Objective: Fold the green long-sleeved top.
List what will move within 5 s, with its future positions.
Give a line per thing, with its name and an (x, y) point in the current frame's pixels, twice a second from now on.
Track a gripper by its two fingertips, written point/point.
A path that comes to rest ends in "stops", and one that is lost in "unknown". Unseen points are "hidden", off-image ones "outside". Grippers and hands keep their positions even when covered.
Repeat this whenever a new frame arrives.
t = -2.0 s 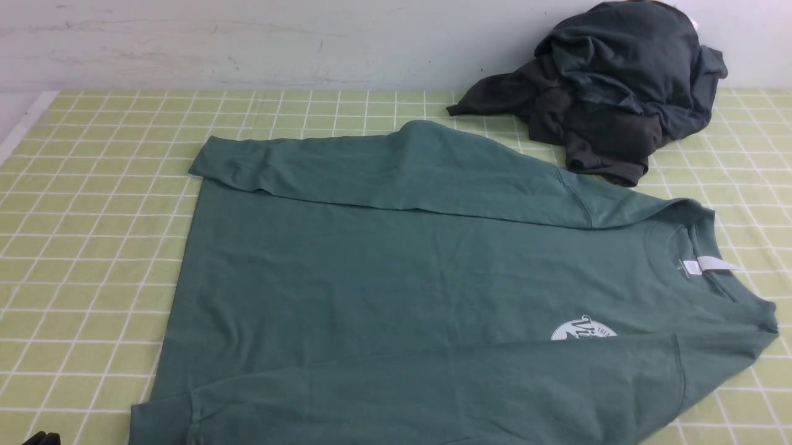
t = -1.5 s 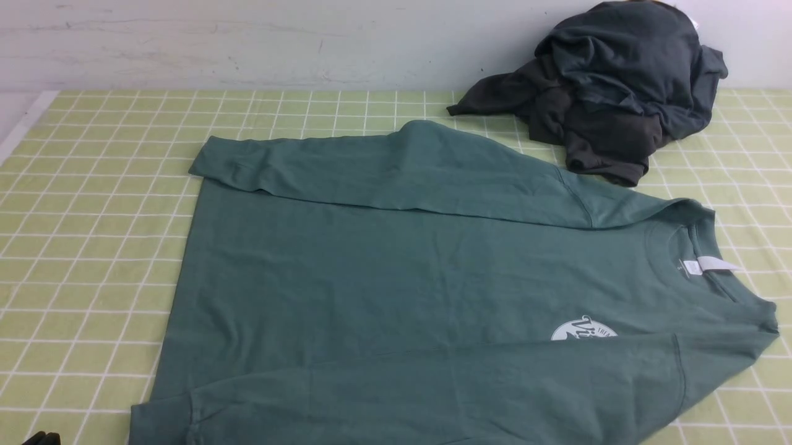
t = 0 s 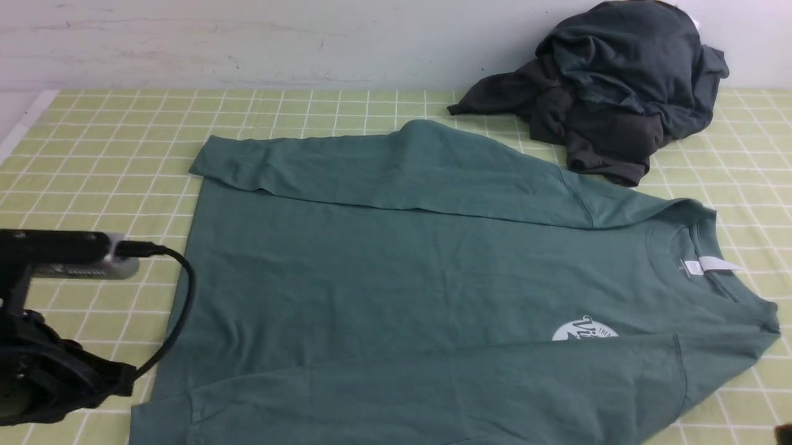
robot's left gripper: (79, 385)/(82, 385) (133, 424)/(159, 424) (138, 373)/(141, 373) (187, 221)/(191, 221) (174, 157)/(209, 154) (200, 166)/(213, 163) (176, 109)/(179, 109) (192, 171)/(195, 172) (137, 297)/(144, 298) (122, 277)/(167, 286) (157, 266)/(198, 273)
robot's right gripper: outside (745, 427)/(745, 427) (742, 427)/(742, 427) (741, 422)/(742, 422) (742, 421)/(742, 421) (753, 415)/(753, 415) (745, 413)/(745, 413) (738, 412)/(738, 412) (728, 412)/(729, 412) (722, 423)/(722, 423) (659, 278)/(678, 276)

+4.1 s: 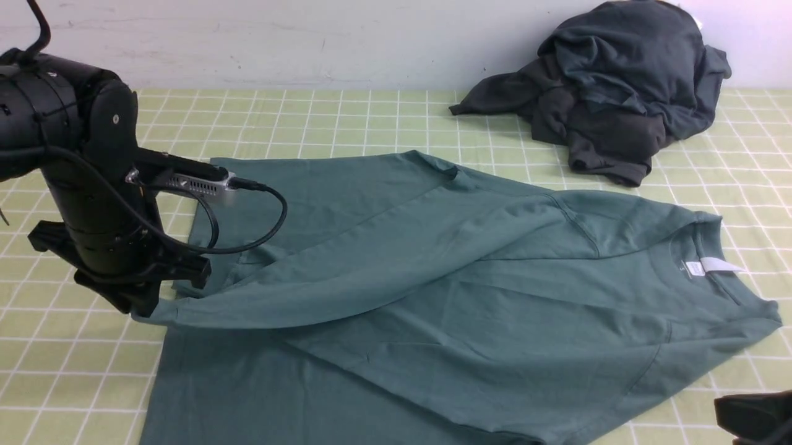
robot's left gripper: (135, 302)/(148, 305) (124, 278)/(169, 287) (157, 266)/(199, 273) (155, 270)/(197, 278) (159, 263)/(200, 270) (159, 262)/(201, 269) (165, 270)/(206, 277) (210, 255)/(251, 275) outside outside outside
robot's right gripper: (727, 413)/(727, 413) (720, 424)/(720, 424) (639, 250)/(665, 248) (580, 246)/(608, 242) (591, 228)/(592, 228) (611, 189)/(618, 187) (477, 183)/(491, 177) (489, 159)/(493, 157) (486, 127)/(494, 124) (476, 171)/(483, 169) (478, 149)/(482, 148)

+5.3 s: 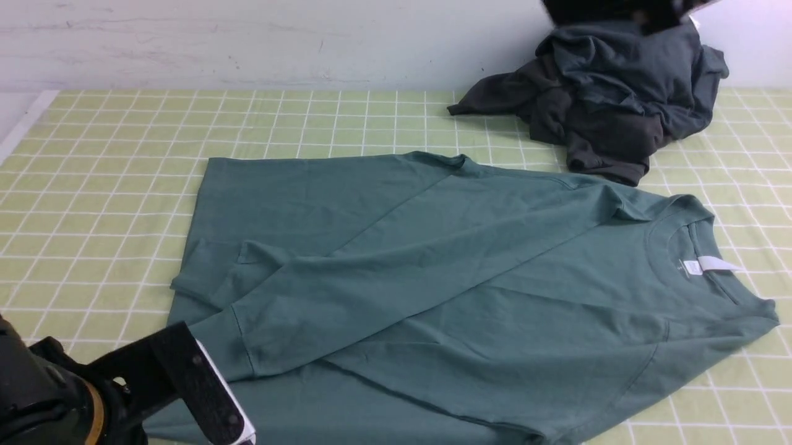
green long-sleeved top: (434, 304) (434, 304) (434, 304) (434, 304) (439, 290) (408, 236) (416, 230) (418, 235) (430, 234) (489, 228) (548, 222)
robot's left gripper: outside outside outside outside (114, 379)/(115, 380) (129, 161)/(131, 162) (190, 152)/(195, 154) (127, 89)/(162, 102) (119, 47)/(139, 53) (32, 235)/(50, 241) (9, 338)/(27, 343)
robot's right gripper: outside (679, 381)/(681, 370) (691, 409)/(679, 377) (666, 382)/(663, 371) (675, 339)/(675, 338) (612, 185)/(612, 185) (578, 172)/(583, 167) (687, 151)/(712, 142) (709, 213)/(748, 216) (688, 254)/(702, 255) outside

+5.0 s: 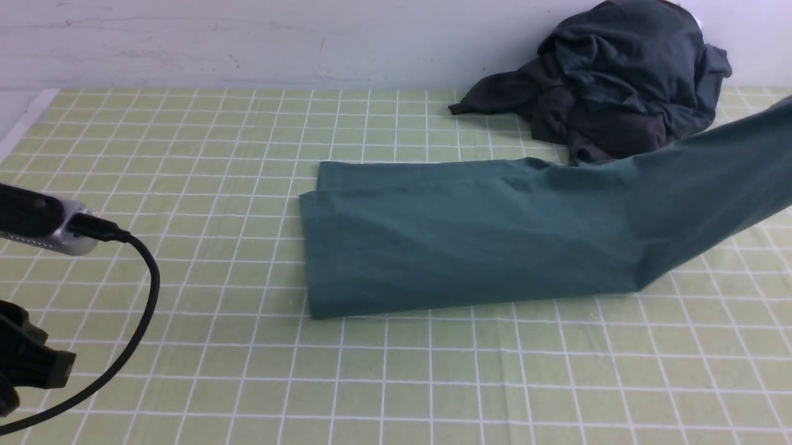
green long-sleeved top: (548, 222) (486, 227) (465, 237) stops
robot's left gripper: (9, 338)/(27, 343) (50, 311)/(67, 315) (53, 315)/(71, 318) outside outside outside outside outside outside outside outside
robot's right gripper: outside (477, 119)/(481, 118) (349, 179)/(377, 167) (350, 249)/(353, 247) (439, 51)/(440, 50) (682, 80)/(685, 78) outside (760, 419)/(762, 417) outside outside outside

